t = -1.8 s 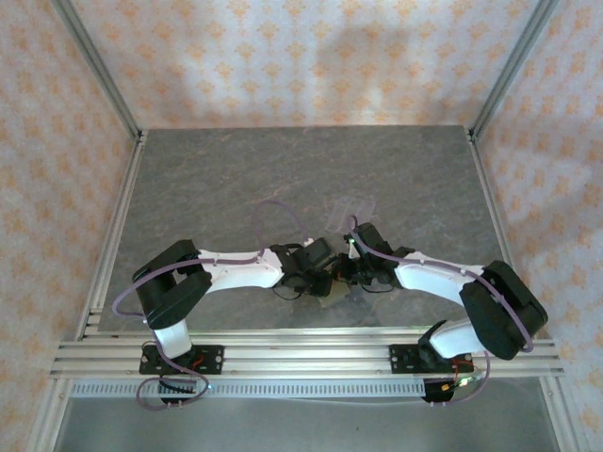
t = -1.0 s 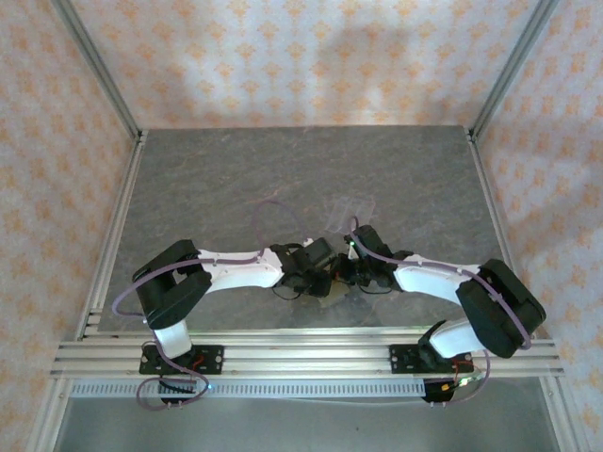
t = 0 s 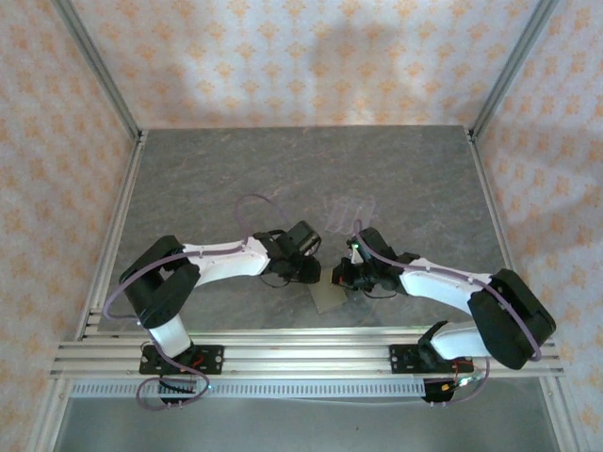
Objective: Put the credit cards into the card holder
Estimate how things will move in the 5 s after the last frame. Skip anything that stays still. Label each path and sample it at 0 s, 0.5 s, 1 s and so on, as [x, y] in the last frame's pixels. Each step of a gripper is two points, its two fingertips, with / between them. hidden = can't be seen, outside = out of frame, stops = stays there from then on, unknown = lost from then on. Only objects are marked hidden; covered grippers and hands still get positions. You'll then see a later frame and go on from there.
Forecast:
robot's left gripper: [307, 275]/[316, 276] [305, 291]/[316, 292] [306, 290]/[317, 292] [310, 288]/[320, 290] [311, 288]/[321, 290] [311, 288]/[322, 290] [314, 278]/[324, 279] [306, 276]/[318, 277] [303, 290]/[314, 292] stops
robot's right gripper: [333, 280]/[333, 280] [332, 280]/[332, 280] [335, 282]/[335, 282] [337, 291]/[337, 291] [336, 292]/[336, 292] [340, 292]/[340, 292] [339, 287]/[342, 289] stops

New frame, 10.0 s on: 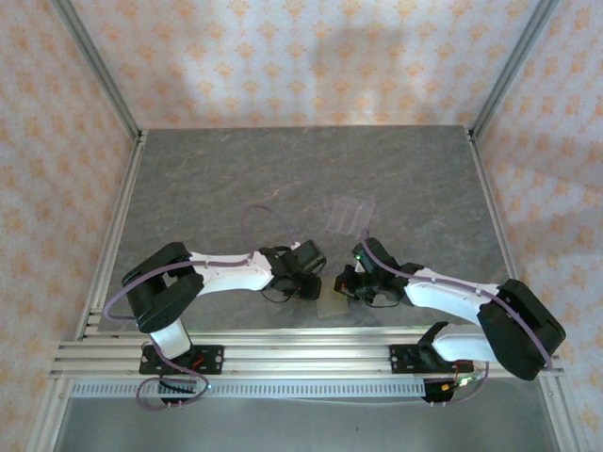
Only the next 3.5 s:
robot's left gripper: [305, 292]/[316, 294] [305, 292]/[316, 294] [305, 292]/[316, 294] [304, 292]/[316, 294] [304, 292]/[316, 293] [285, 252]/[300, 251] [177, 216]/[215, 203] [151, 228]/[183, 214]
robot's right gripper: [335, 288]/[335, 288] [335, 288]/[335, 288] [334, 289]/[334, 289] [335, 290]/[335, 290] [335, 291]/[335, 291] [331, 281]/[351, 283] [382, 214]/[416, 227] [426, 220]/[458, 235]

